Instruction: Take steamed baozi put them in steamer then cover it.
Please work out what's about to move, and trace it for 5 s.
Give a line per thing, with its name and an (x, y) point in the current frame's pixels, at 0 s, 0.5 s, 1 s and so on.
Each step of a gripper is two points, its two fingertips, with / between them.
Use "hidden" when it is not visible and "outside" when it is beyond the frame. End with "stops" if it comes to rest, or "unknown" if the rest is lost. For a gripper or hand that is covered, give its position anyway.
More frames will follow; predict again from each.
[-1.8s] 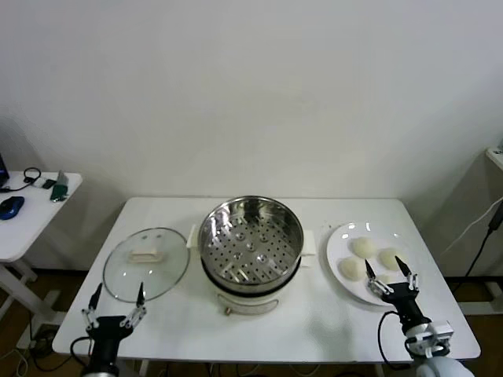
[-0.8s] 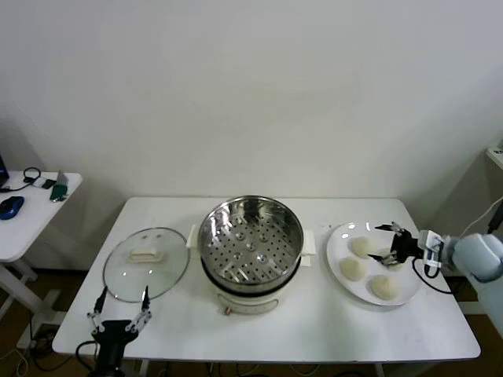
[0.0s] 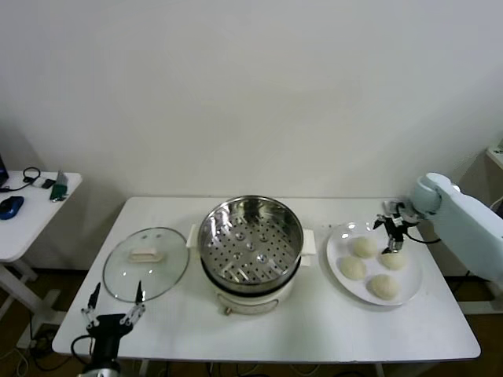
white baozi: (363, 247) (363, 247) (362, 247) (362, 247) (364, 243) (352, 214) (318, 185) (273, 197) (256, 218) (254, 224) (254, 225)
robot's left gripper: (99, 283)/(139, 281) (96, 283)/(136, 281) (94, 283)/(134, 280) (92, 284)/(132, 281) (92, 287)/(132, 284) (88, 291)/(129, 287) (89, 293)/(130, 289) (91, 293)/(132, 290) (87, 290)/(129, 287) stops
robot's right gripper: (372, 229)/(380, 254) (365, 233)/(374, 256) (361, 234)/(370, 257) (361, 237)/(369, 257) (363, 233)/(371, 252) (342, 196)/(356, 213) (297, 176)/(320, 187) (251, 199)/(277, 201) (243, 222)/(268, 220) (241, 226)/(270, 224) (252, 210)/(282, 212)

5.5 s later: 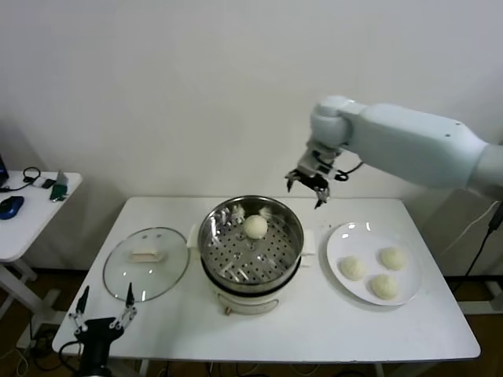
white baozi: (352, 268) (352, 268) (352, 268) (352, 268) (351, 267) (349, 258) (328, 207) (273, 187) (236, 215) (226, 242) (227, 249)
robot's left gripper: (88, 286)/(129, 283) (85, 289)/(127, 286) (83, 295)/(125, 291) (83, 297)/(125, 293) (86, 298)/(128, 294) (84, 298)/(126, 294) (89, 296)/(131, 292) (89, 295)/(130, 292) (87, 291)/(129, 287) stops
robot's right gripper: (305, 192)/(327, 213) (350, 224)/(362, 249) (354, 248)/(364, 274) (351, 255)/(360, 280) (352, 258)/(359, 278) (349, 246)/(354, 266) (326, 188)/(330, 208) (265, 176)/(268, 197) (233, 212)/(238, 233) (227, 236)/(234, 257) (230, 234)/(238, 259)

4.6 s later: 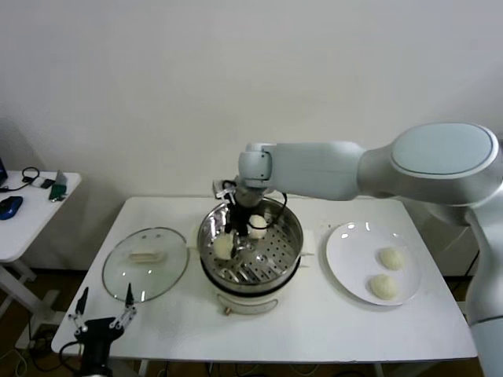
white baozi: (384, 287) (384, 287) (384, 287) (384, 287) (384, 287) (384, 287) (384, 287) (383, 285) (374, 260) (342, 222) (303, 225)
robot's left gripper: (87, 288)/(129, 284) (86, 290)/(127, 285) (87, 287)/(128, 282) (86, 283)/(127, 279) (81, 286)/(123, 281) (78, 290)/(120, 284) (77, 292)/(119, 286) (78, 291)/(120, 285) (79, 289)/(122, 284) (81, 289)/(124, 284) (84, 292)/(126, 287)
robot's right gripper: (228, 238)/(234, 259) (230, 233)/(238, 258) (247, 215)/(257, 241) (310, 208)/(322, 235) (361, 239)/(373, 267) (376, 263)/(388, 291) (379, 272)/(391, 300) (378, 273)/(389, 296) (369, 253)/(383, 274) (330, 203)/(354, 217) (273, 217)/(301, 221)

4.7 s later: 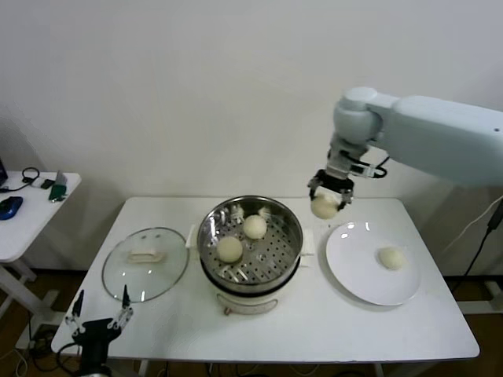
white baozi: (325, 207) (289, 237) (259, 263) (256, 271) stops
white baozi: (391, 258) (391, 258) (391, 258) (391, 258) (391, 258) (391, 258) (391, 258) (391, 258) (392, 257) (392, 257) (382, 241)
robot's right gripper: (306, 202)/(333, 212) (259, 234)/(286, 233) (247, 270)/(275, 266) (243, 276)/(273, 270) (243, 253)/(277, 249) (291, 208)/(318, 226) (364, 213)/(379, 238) (393, 237)/(404, 262) (391, 245)/(401, 270) (388, 247)/(397, 269) (385, 238)/(391, 258)

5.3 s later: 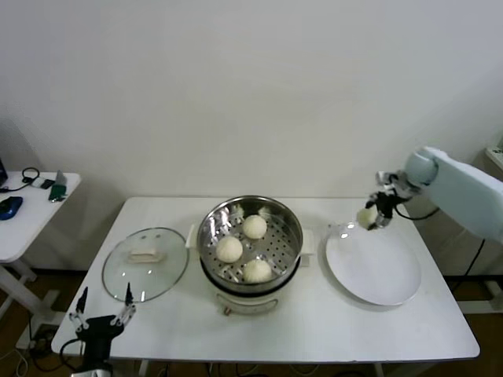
white baozi: (368, 218) (315, 185) (282, 217) (280, 227) (278, 237) (277, 244) stops
robot's left gripper: (86, 288)/(127, 283) (100, 284)/(140, 282) (105, 281)/(146, 280) (106, 280)/(146, 279) (108, 278)/(148, 278) (107, 279)/(147, 279) (105, 274)/(146, 274) (100, 263)/(143, 265) (100, 258)/(143, 266) (117, 246)/(141, 265) (135, 247)/(145, 267)
robot's right gripper: (363, 206)/(366, 226) (314, 177)/(315, 199) (283, 209)/(285, 232) (275, 232)/(278, 255) (277, 233)/(282, 257) (275, 227)/(279, 254) (268, 196)/(267, 226) (295, 163)/(279, 188) (347, 166)/(322, 179) (392, 199)/(363, 204) (415, 229)/(384, 231)

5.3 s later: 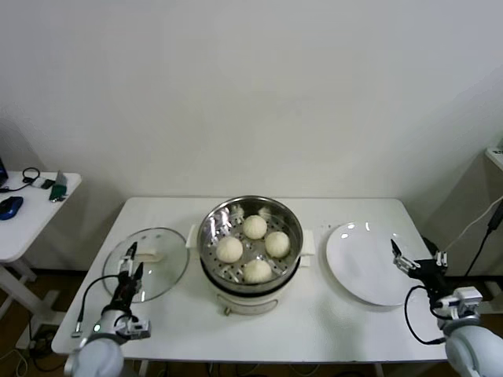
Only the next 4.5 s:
glass lid with white handle: (146, 265) (146, 265) (146, 264) (142, 262) (131, 256) (118, 250) (128, 234) (162, 218) (213, 223) (244, 231)
robot's left gripper: (137, 244)/(144, 263) (137, 239)/(142, 258) (140, 231)/(145, 250) (144, 234)/(147, 244) (141, 237)/(141, 239) (120, 225)/(121, 227) (106, 204)/(108, 206) (155, 187)/(156, 189) (215, 190)/(215, 192) (248, 199)/(249, 201)
robot's right gripper: (425, 236)/(392, 238) (431, 238)/(398, 241) (428, 241)/(395, 244) (426, 243)/(393, 247) (423, 242)/(391, 247) (422, 240)/(390, 245) (415, 238)/(384, 244) (405, 235)/(375, 241) (406, 236)/(376, 242) (410, 237)/(380, 243)

